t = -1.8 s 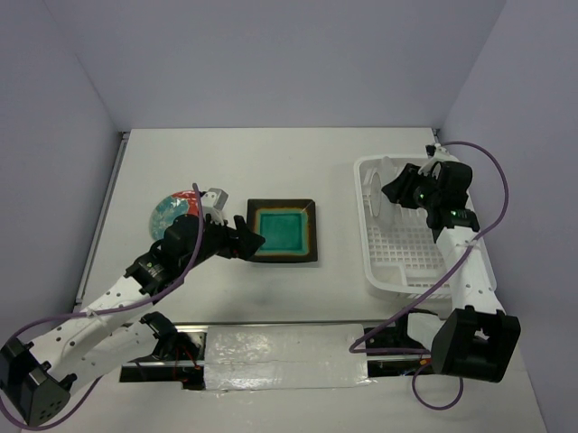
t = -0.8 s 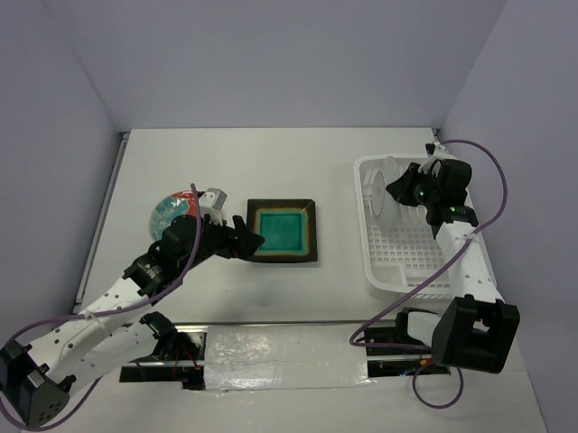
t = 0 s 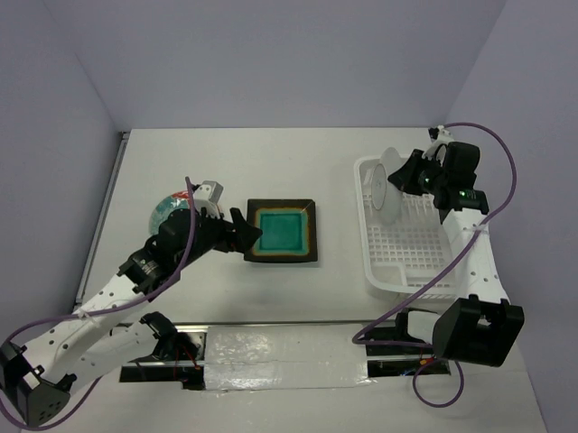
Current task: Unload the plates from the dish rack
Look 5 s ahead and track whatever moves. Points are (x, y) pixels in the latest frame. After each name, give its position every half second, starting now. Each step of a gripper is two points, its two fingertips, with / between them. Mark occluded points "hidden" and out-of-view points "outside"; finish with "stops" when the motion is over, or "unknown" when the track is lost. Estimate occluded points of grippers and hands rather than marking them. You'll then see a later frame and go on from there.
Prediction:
round red and teal floral plate: (387, 187) (368, 117) (310, 186) (282, 177) (279, 178) (275, 181) (268, 189) (270, 193) (268, 193) (257, 191) (212, 190)
robot's left gripper: (236, 225)/(261, 230) (231, 170)/(259, 171) (210, 160)/(231, 154) (225, 190)/(242, 183) (212, 190)/(233, 183) (217, 183)/(235, 176) (232, 192)/(233, 192) (235, 193)/(235, 193) (238, 197)/(240, 196) (236, 198)/(238, 197) (177, 177)/(178, 175)
robot's right gripper: (390, 177)/(391, 177) (367, 118)/(368, 117) (301, 210)/(302, 209) (274, 204)/(274, 204) (269, 206)/(269, 205) (266, 207)/(267, 206) (257, 215)/(257, 215) (255, 219)/(255, 218) (249, 218)/(249, 218) (238, 234)/(242, 223) (250, 257)/(261, 243)

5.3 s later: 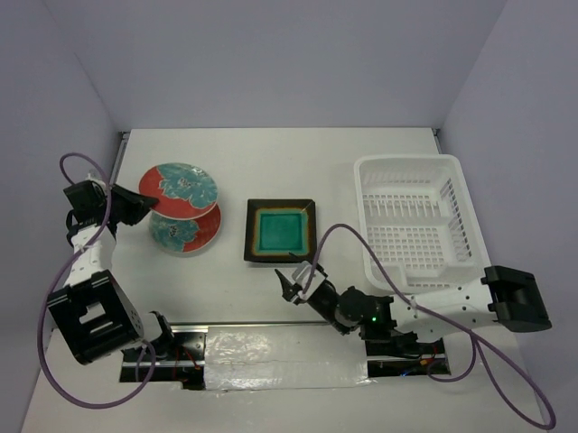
round red and teal floral plate: (179, 191) (183, 217) (182, 221) (181, 224) (181, 226) (182, 225) stops
robot's left gripper: (155, 200)/(156, 198) (160, 225)/(161, 223) (159, 233)/(160, 231) (157, 238)/(162, 231) (154, 246)/(163, 227) (143, 241)/(156, 218) (146, 229)/(161, 206) (146, 225)/(160, 202) (147, 217)/(162, 195) (166, 179)/(193, 165) (218, 219)/(243, 222)
robot's right gripper: (275, 268)/(287, 253) (288, 271)/(301, 257) (293, 272)/(306, 258) (298, 270)/(311, 257) (299, 270)/(312, 257) (297, 272)/(310, 259) (298, 271)/(311, 258) (302, 268)/(315, 255) (305, 266)/(318, 252) (302, 254)/(326, 242) (322, 238)/(349, 236)

